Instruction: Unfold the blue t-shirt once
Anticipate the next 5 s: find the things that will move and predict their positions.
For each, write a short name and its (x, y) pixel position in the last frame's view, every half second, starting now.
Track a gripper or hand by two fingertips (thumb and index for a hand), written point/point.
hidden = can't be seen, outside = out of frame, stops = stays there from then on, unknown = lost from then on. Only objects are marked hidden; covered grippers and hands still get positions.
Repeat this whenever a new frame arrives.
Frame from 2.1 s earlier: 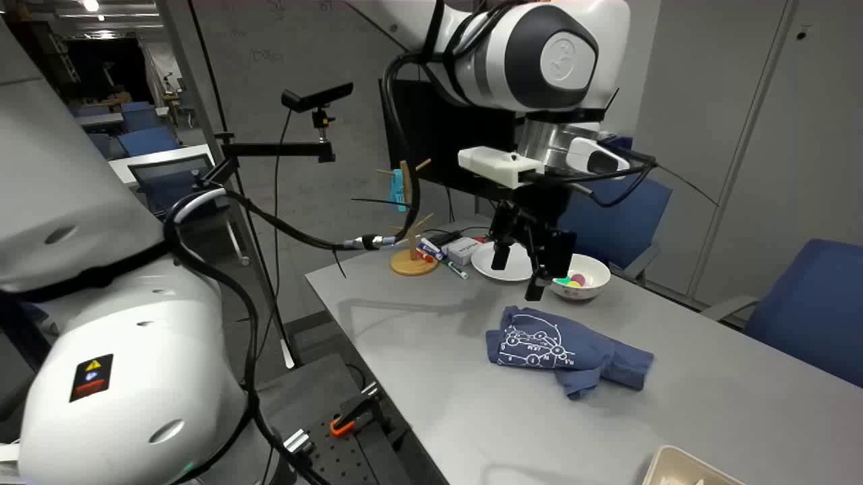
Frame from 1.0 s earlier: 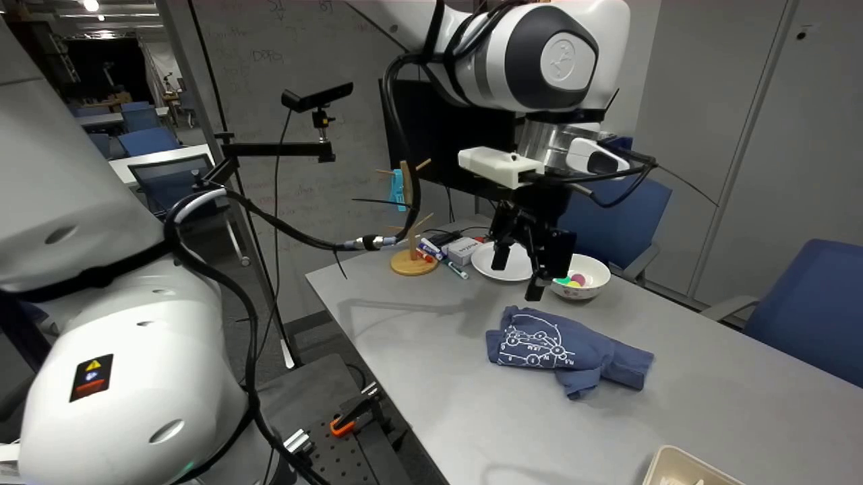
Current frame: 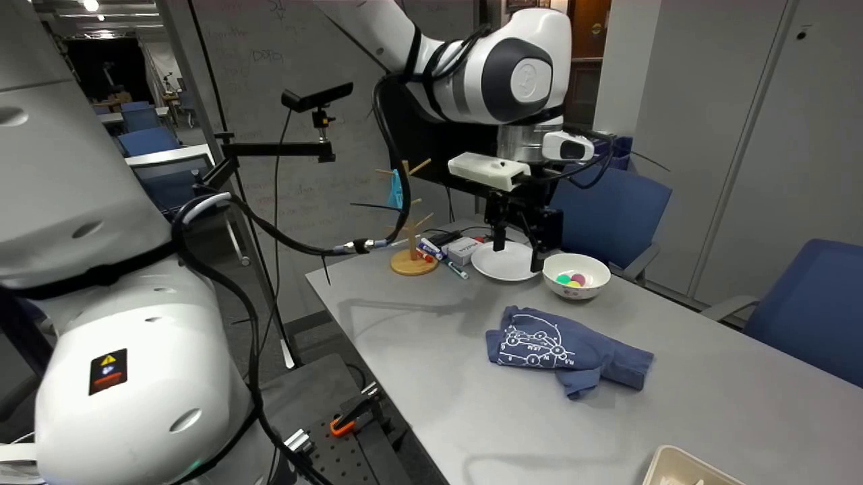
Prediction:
human hand: outside outside outside outside (47, 348)/(59, 358) (50, 368)/(61, 383) (50, 384)/(59, 400) (45, 378)/(55, 394) (40, 369)/(53, 385) stops
gripper: (538, 271)/(502, 252) (533, 260)/(496, 246) (540, 266)/(500, 255) (549, 263)/(511, 253) (542, 277)/(513, 261) (538, 297)/(513, 281) (551, 311)/(529, 295) (548, 326)/(529, 310) (539, 325)/(528, 315) (537, 312)/(537, 312) (538, 319)/(531, 313)

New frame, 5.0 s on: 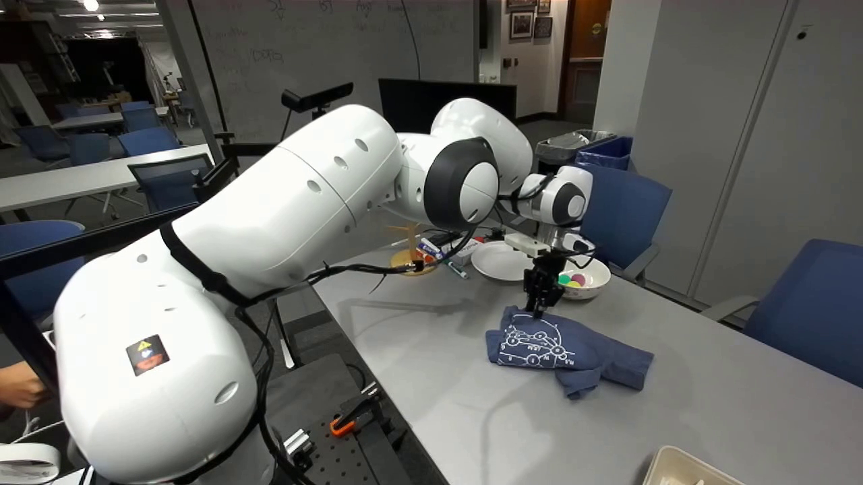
blue t-shirt: (566, 350) (566, 350) (566, 350) (566, 351) (566, 352) (566, 353) (568, 359) (570, 367) (572, 378) (569, 396) (564, 401)
gripper: (538, 319)/(531, 313) (541, 321)/(523, 308) (537, 325)/(526, 316) (534, 324)/(532, 323) (532, 317)/(531, 317) (540, 307)/(539, 306) (527, 327)/(526, 326) (529, 362)/(528, 360) (526, 404)/(526, 402) (533, 417)/(532, 400) (526, 377)/(510, 342)

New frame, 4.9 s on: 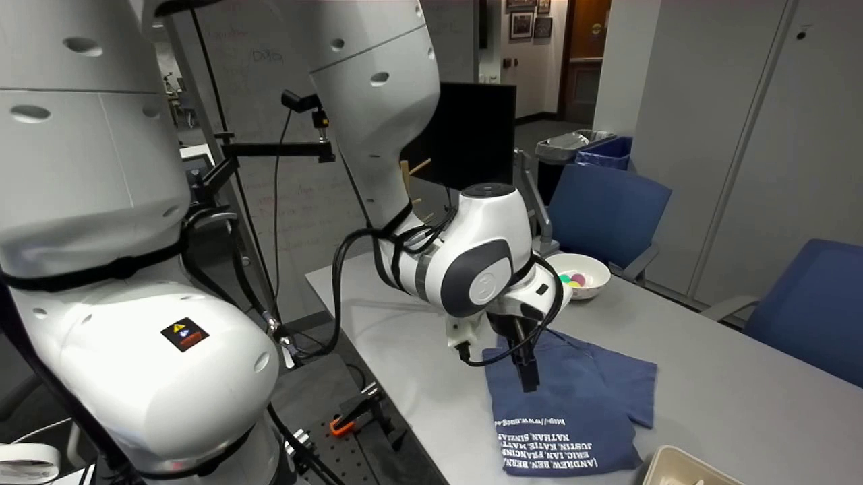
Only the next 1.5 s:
gripper: (529, 389)/(519, 357) (509, 360)/(483, 329) (512, 284)/(473, 267) (512, 250)/(471, 238)

